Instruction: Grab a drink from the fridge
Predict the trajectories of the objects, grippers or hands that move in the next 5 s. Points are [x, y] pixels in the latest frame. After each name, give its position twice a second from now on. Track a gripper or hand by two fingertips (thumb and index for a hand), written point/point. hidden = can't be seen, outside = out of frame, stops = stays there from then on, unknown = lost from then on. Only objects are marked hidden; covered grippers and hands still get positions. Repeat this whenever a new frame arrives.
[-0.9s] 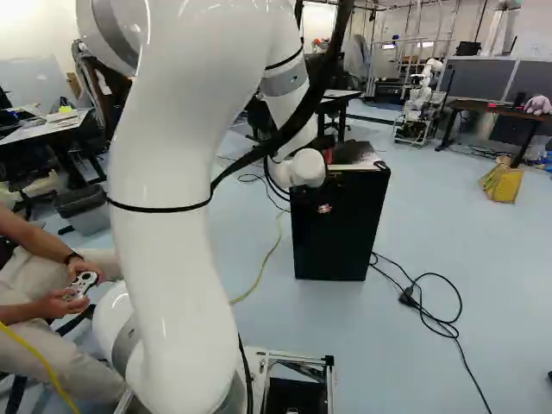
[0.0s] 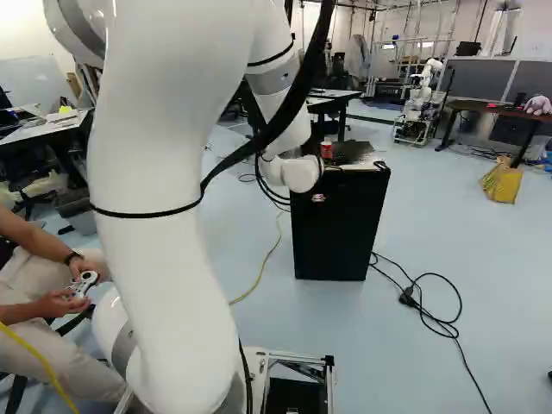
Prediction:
red soda can: [326, 153] [326, 153] [326, 153] [326, 153] [326, 153] [326, 153] [326, 153] [328, 147] [329, 140] [328, 137] [324, 137]
black robot gripper: [310, 169]/[336, 171] [311, 168]/[336, 169] [312, 166]/[336, 168] [312, 165]/[336, 166] [315, 160]/[338, 161] [317, 155]/[340, 156] [319, 154]/[335, 155] [321, 149]/[335, 150] [322, 143]/[336, 144] [321, 140]/[335, 141] [317, 139]/[331, 141]
human hand on the right: [78, 279]/[98, 283] [79, 280]/[98, 283] [80, 280]/[98, 283] [80, 280]/[98, 283] [79, 280]/[98, 283] [77, 280]/[98, 283] [77, 281]/[98, 283] [76, 282]/[98, 283] [77, 281]/[98, 283] [82, 284]/[99, 285] [88, 286]/[100, 287]

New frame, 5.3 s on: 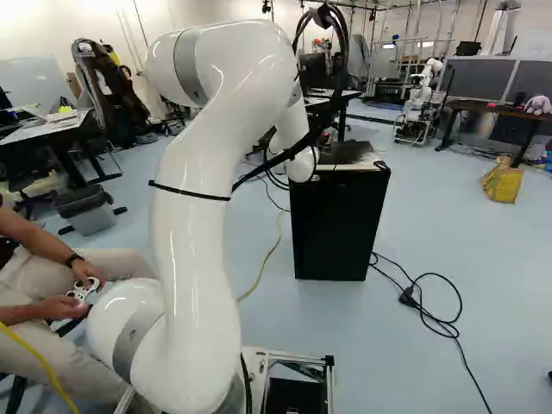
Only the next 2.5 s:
red soda can: [322, 137] [308, 139] [290, 148] [273, 160] [262, 174] [256, 188]
black robot gripper: [315, 140]/[329, 141] [301, 141]/[316, 143] [283, 150]/[298, 152] [265, 162]/[283, 163] [253, 176]/[272, 178] [246, 190]/[266, 192]

